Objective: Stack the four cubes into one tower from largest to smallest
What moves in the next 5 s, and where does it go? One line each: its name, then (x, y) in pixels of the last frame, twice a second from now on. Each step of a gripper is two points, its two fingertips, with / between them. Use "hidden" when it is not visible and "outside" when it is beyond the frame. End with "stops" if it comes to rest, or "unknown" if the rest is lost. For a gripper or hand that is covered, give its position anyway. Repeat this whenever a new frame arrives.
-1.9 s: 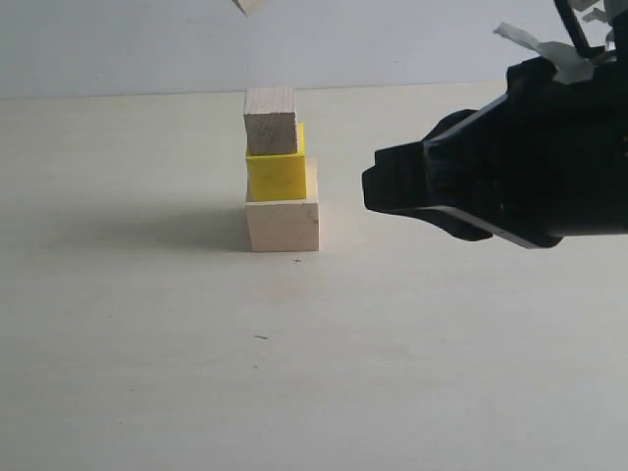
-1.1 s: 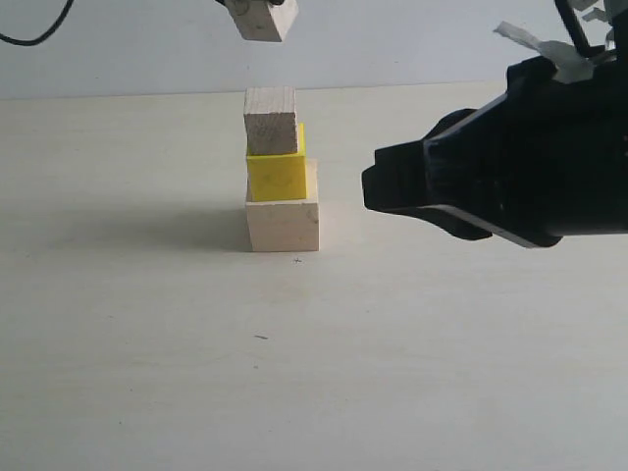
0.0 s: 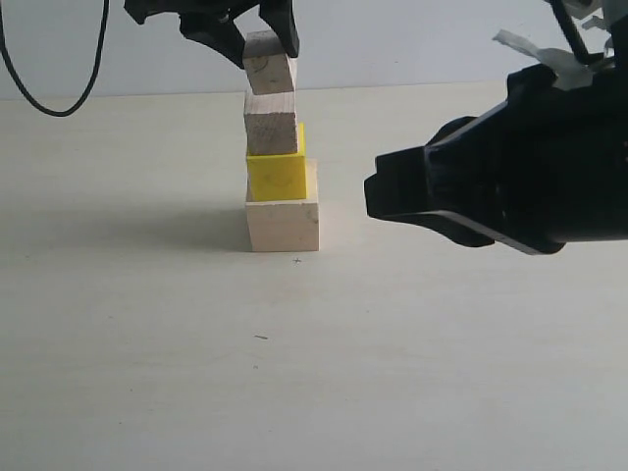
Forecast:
smallest wooden cube: (270, 63) (270, 68) (265, 83) stops
robot's left gripper: (247, 60)/(297, 48) (247, 65)/(297, 53) (243, 79)/(292, 69) (243, 81)/(292, 71) (242, 79)/(291, 68) (242, 78)/(291, 66) (244, 75)/(292, 63) (244, 75)/(292, 63) (241, 77)/(290, 65) (239, 75)/(288, 64) (243, 80)/(291, 68)

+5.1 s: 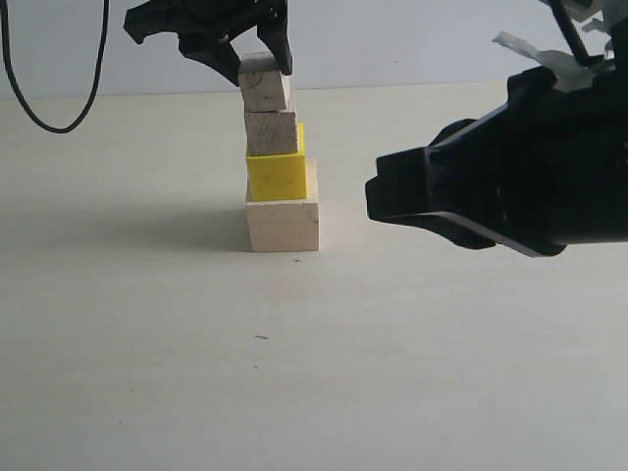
robot's left gripper: (243, 80)/(292, 68) (241, 86)/(306, 70) (226, 50)/(304, 28) (218, 38)/(274, 28) (254, 37)/(257, 36) (203, 86)/(204, 86) (224, 103)/(225, 103) (240, 98)/(241, 98) (234, 98)/(235, 98) (207, 81)/(208, 81) (179, 129)/(180, 129)
robot's right gripper: (371, 201)/(372, 201) (371, 201)/(372, 201) (373, 207)/(374, 207) (373, 207)/(374, 207) (374, 207)/(374, 207) (374, 208)/(374, 208) (374, 209)/(374, 209) (374, 209)/(374, 209) (377, 217)/(377, 217) (332, 218)/(332, 218) (277, 159)/(278, 159)

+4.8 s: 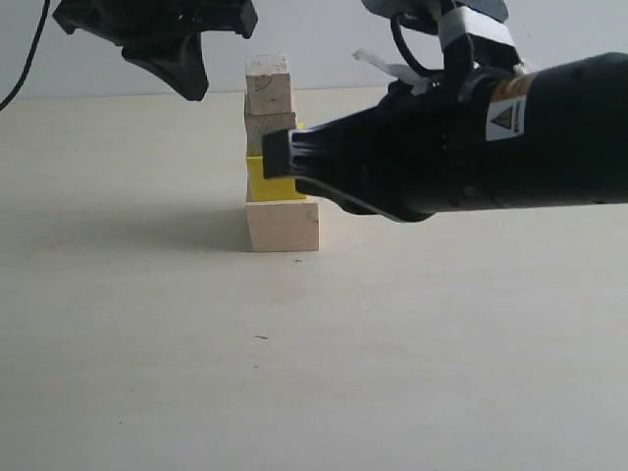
robot's left gripper: (199, 94)/(200, 94) (162, 128)/(163, 128) (170, 119)/(171, 119) (171, 117)/(172, 117) (170, 113)/(171, 113) (170, 112)/(171, 112) (169, 112)/(170, 112) (167, 110)/(168, 110) (176, 120)/(176, 120) (214, 131)/(215, 131) (227, 124)/(228, 125)
robot's right gripper: (300, 180)/(300, 180) (262, 135)/(262, 135) (275, 142)/(275, 142) (251, 133)/(252, 133) (262, 131)/(262, 131) (260, 128)/(260, 128) (267, 117)/(267, 117) (271, 125)/(271, 125) (275, 128)/(276, 128) (357, 107)/(357, 107) (323, 117)/(323, 117)

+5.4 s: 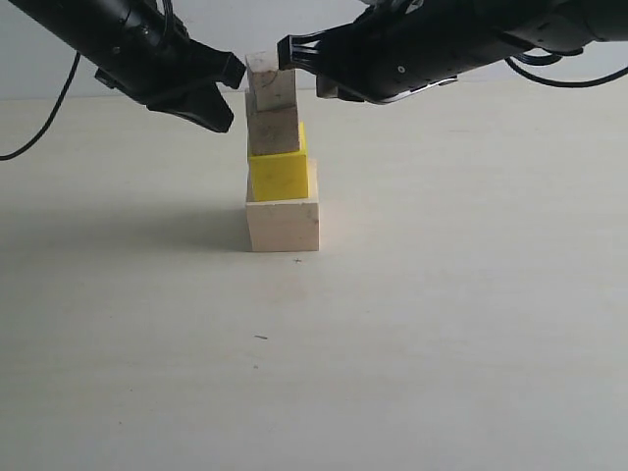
robot's right gripper: (320, 90)/(321, 90) (307, 94)/(307, 94) (297, 94)/(298, 94) (303, 89)/(304, 89) (304, 93)/(304, 93) (297, 96)/(297, 96) (297, 93)/(298, 93) (302, 83)/(302, 83) (303, 80)/(303, 80) (287, 51)/(288, 51) (291, 30)/(292, 30)

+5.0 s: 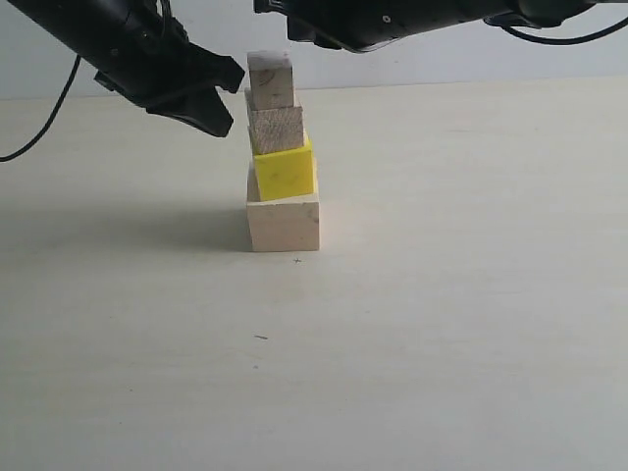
robot's left gripper: (228, 128)/(229, 128) (225, 144)/(226, 144) (210, 164)/(211, 164) (211, 163)/(212, 163) (212, 163)/(212, 163) (212, 163)/(212, 163) (212, 163)/(212, 163) (212, 162)/(212, 162) (212, 162)/(212, 162) (212, 162)/(212, 162) (225, 130)/(226, 130)
robot's right gripper: (291, 30)/(292, 30) (368, 88)/(368, 88) (334, 143)/(334, 143) (319, 158)/(320, 158) (309, 164)/(309, 164) (309, 164)/(309, 164) (312, 172)/(312, 172) (309, 172)/(310, 172) (307, 175)/(307, 175) (313, 175)/(313, 175) (322, 127)/(322, 127)

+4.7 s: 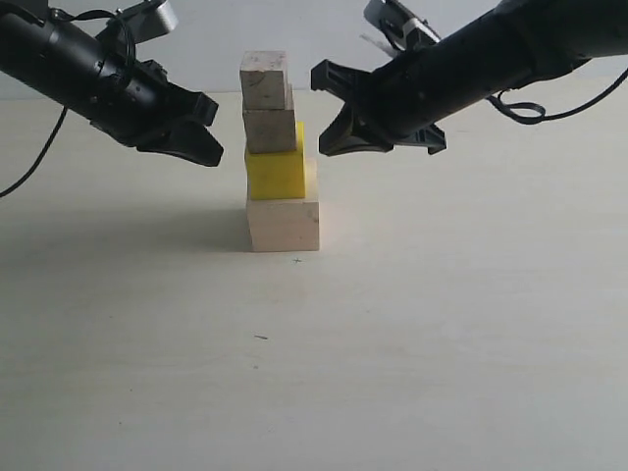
robot's left gripper: (221, 158)/(221, 158) (225, 120)/(225, 120) (240, 108)/(240, 108) (243, 104)/(244, 104) (243, 103)/(244, 103) (224, 69)/(224, 69) (235, 78)/(236, 78) (238, 85)/(239, 85) stops
robot's right gripper: (322, 148)/(322, 148) (321, 128)/(322, 128) (319, 132)/(319, 132) (319, 132)/(319, 132) (319, 132)/(320, 132) (329, 91)/(329, 91) stops

